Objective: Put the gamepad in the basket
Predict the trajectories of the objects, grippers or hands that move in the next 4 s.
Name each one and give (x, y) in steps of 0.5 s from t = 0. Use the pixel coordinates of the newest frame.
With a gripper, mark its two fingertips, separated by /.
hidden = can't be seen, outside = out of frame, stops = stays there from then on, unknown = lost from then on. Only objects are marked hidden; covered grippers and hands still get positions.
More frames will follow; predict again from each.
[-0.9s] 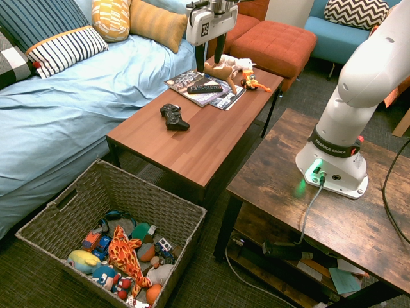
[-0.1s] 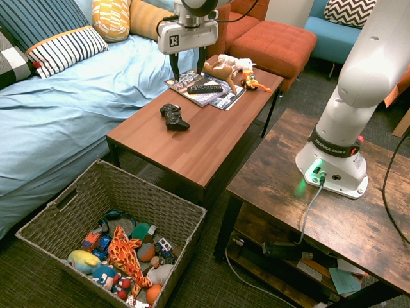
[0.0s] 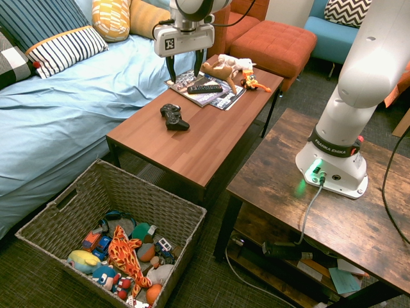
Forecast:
black gamepad: (174, 118) (174, 118) (174, 118) (174, 118) (174, 118) (170, 115) (165, 111) (144, 114) (130, 161)
robot gripper: (174, 83)/(196, 76) (163, 95)/(185, 89) (158, 108)/(179, 103) (161, 114)/(181, 109) (163, 120)/(184, 115) (160, 118)/(178, 113) (157, 115)/(171, 111) (135, 120)/(148, 112) (121, 169)/(134, 158)

